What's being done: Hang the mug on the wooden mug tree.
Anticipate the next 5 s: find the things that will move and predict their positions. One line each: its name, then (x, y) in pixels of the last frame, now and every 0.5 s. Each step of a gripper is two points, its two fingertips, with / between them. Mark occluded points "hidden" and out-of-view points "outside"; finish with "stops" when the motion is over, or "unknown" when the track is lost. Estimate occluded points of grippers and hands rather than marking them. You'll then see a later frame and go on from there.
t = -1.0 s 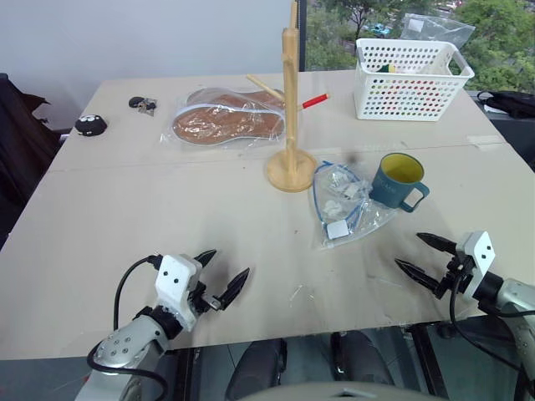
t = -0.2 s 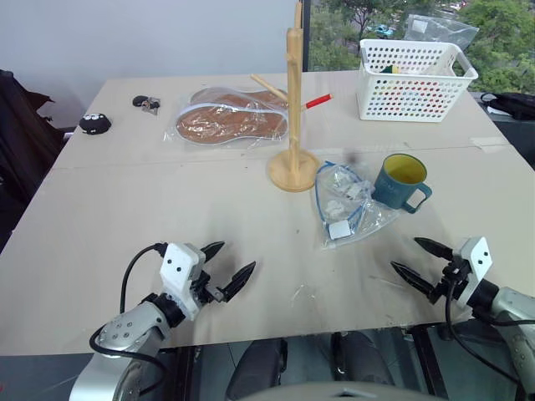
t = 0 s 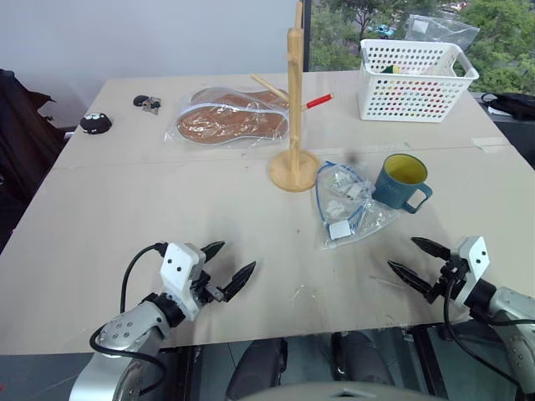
teal mug with yellow interior: (400, 180) (400, 180) (400, 180) (400, 180) (400, 180) (400, 180) (400, 180) (400, 180) (400, 180) (400, 176) (390, 187)
clear plastic bag with blue cable: (351, 204) (346, 200) (335, 190) (333, 186) (347, 204) (479, 138) (510, 176) (506, 200) stops
left gripper: (225, 241)/(256, 261) (237, 219)/(264, 246) (246, 206)/(272, 240) (252, 216)/(273, 255) (265, 200)/(281, 246) (334, 166)/(350, 212) (369, 153)/(394, 191) (350, 169)/(374, 202) (351, 171)/(376, 205) (352, 170)/(378, 203) (342, 170)/(368, 205)
right gripper: (411, 238)/(387, 261) (362, 216)/(340, 230) (350, 189)/(330, 199) (345, 192)/(341, 195) (368, 201)/(364, 206) (509, 141)/(508, 147) (531, 169)/(529, 174) outside (430, 205)/(406, 206) (416, 191)/(408, 195) (412, 187)/(407, 191)

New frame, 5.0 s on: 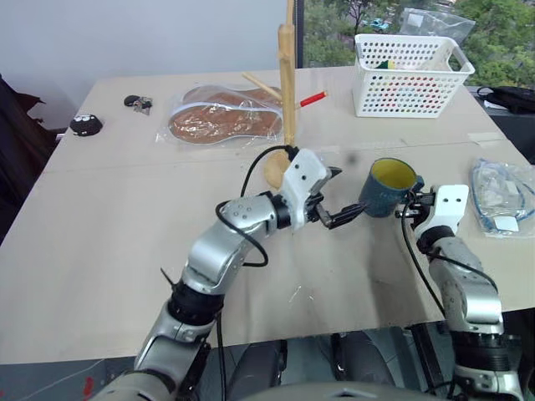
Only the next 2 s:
teal mug with yellow interior: (390, 187) (363, 124) (349, 118) (332, 125) (315, 131)
left gripper: (342, 170)/(368, 205) (262, 133)/(307, 156) (251, 127)/(301, 148) (250, 129)/(300, 150) (248, 132)/(298, 153)
right gripper: (412, 187)/(407, 191) (385, 98)/(382, 103) (367, 84)/(363, 95) (345, 83)/(339, 101) (324, 82)/(316, 108)

